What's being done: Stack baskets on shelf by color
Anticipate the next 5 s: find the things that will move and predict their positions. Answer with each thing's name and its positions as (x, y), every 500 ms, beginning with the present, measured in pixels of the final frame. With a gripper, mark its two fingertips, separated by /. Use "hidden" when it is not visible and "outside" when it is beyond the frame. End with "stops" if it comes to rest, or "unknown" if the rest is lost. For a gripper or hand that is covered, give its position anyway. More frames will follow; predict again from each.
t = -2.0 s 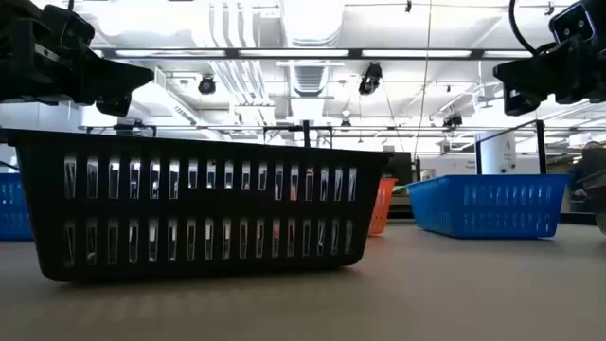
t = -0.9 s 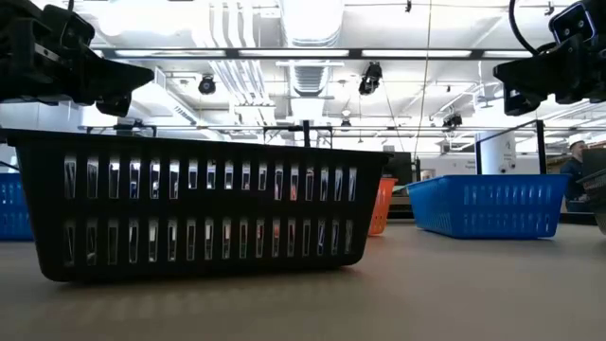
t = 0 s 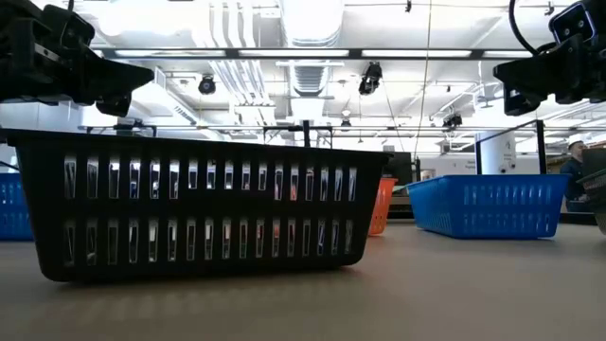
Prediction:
blue plastic basket: (488, 206) (488, 206) (488, 206) (488, 206) (488, 206) (488, 206) (488, 206) (488, 206) (485, 206) (441, 153) (376, 141)
robot's right gripper: (497, 89)/(497, 89) (497, 89)/(497, 89) (497, 89)/(497, 89) (494, 68)/(494, 68) (490, 35)/(490, 36) (445, 87)/(445, 87) (448, 109)/(444, 117) (483, 137)/(467, 145) (531, 201)/(515, 199) (478, 172)/(478, 172) (377, 136)/(377, 136)

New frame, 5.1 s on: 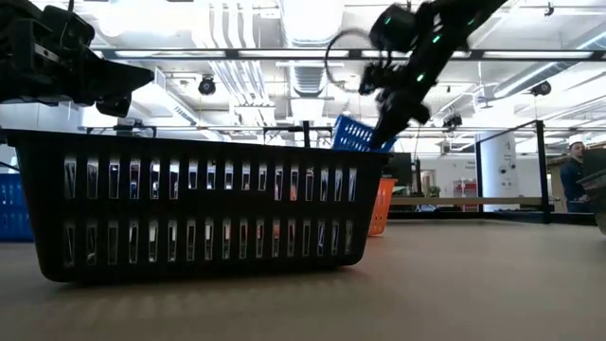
blue plastic basket: (363, 141) (355, 162) (349, 178) stops
orange plastic basket: (335, 207) (335, 207) (335, 207) (335, 207) (335, 207) (335, 207) (335, 207) (337, 206) (338, 206) (340, 206) (362, 120)
robot's right gripper: (371, 147)/(371, 147) (357, 182)/(357, 182) (358, 171)/(356, 169) (366, 174)/(366, 174) (370, 171)/(370, 171) (370, 163)/(369, 161) (391, 151)/(390, 152) (387, 137)/(383, 140) (376, 163)/(360, 163) (357, 197)/(356, 197) (362, 88)/(362, 88)

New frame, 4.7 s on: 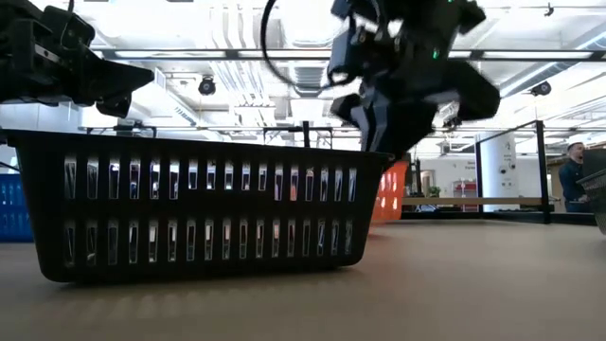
orange plastic basket: (346, 190) (373, 73) (424, 145) (419, 168) (416, 182) stops
black plastic basket: (604, 204) (604, 204) (604, 204) (604, 204) (604, 204) (604, 204) (604, 204) (604, 204) (604, 204) (604, 203) (590, 182)
robot's right gripper: (364, 178)/(364, 177) (385, 62)/(385, 62) (430, 136)/(430, 136) (429, 173)/(429, 173) (425, 173)/(423, 171) (431, 144)/(431, 142) (493, 100)/(492, 102) outside outside outside outside

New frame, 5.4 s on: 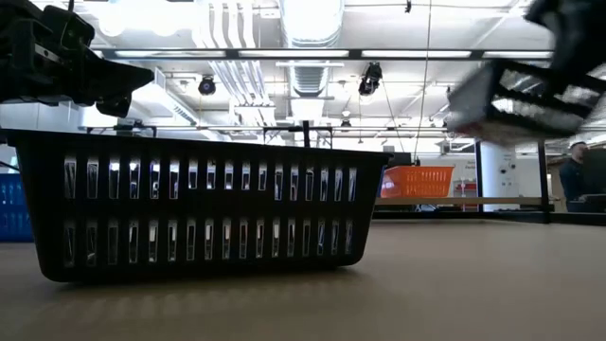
black plastic basket: (526, 101) (466, 100) (456, 133) (468, 160) (477, 171) (480, 179) stops
robot's right gripper: (548, 99)/(548, 99) (462, 88)/(462, 88) (473, 132)/(473, 132) (476, 156)/(476, 156) (490, 166)/(490, 166) (489, 168)/(485, 167) (489, 166)/(485, 165) (491, 175)/(491, 175) (491, 175)/(490, 175) (474, 148)/(469, 146) (432, 150)/(429, 151)

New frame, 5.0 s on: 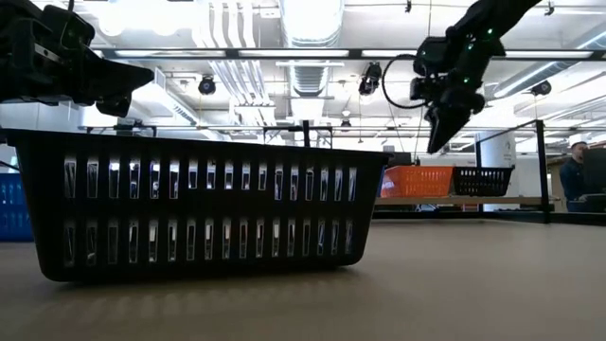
robot's right gripper: (432, 150)/(429, 151) (423, 172)/(422, 172) (418, 169)/(418, 169) (428, 163)/(426, 163) (451, 153)/(454, 150) (469, 176)/(470, 175) (483, 172)/(483, 172) (448, 149)/(449, 148) (417, 171)/(418, 171) (408, 179)/(409, 179) (402, 173)/(402, 173)

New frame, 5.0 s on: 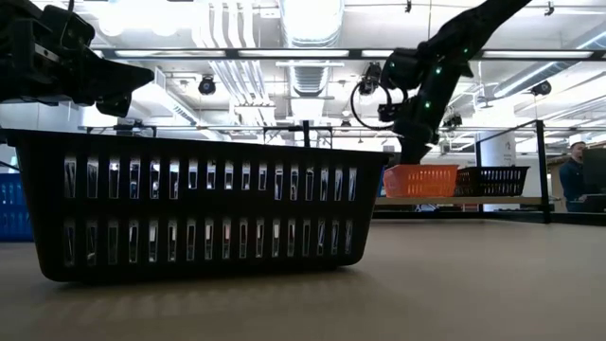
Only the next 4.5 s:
robot's left gripper: (150, 80)/(150, 80) (150, 80)/(150, 80) (150, 80)/(150, 80) (150, 80)/(150, 80) (150, 80)/(150, 80) (150, 80)/(150, 80) (150, 80)/(150, 80) (150, 80)/(150, 80) (150, 80)/(150, 80) (151, 56)/(151, 56)
robot's right gripper: (402, 173)/(402, 173) (402, 146)/(403, 146) (406, 124)/(406, 125) (401, 116)/(402, 117) (388, 144)/(387, 143) outside outside outside outside (451, 53)/(451, 53)

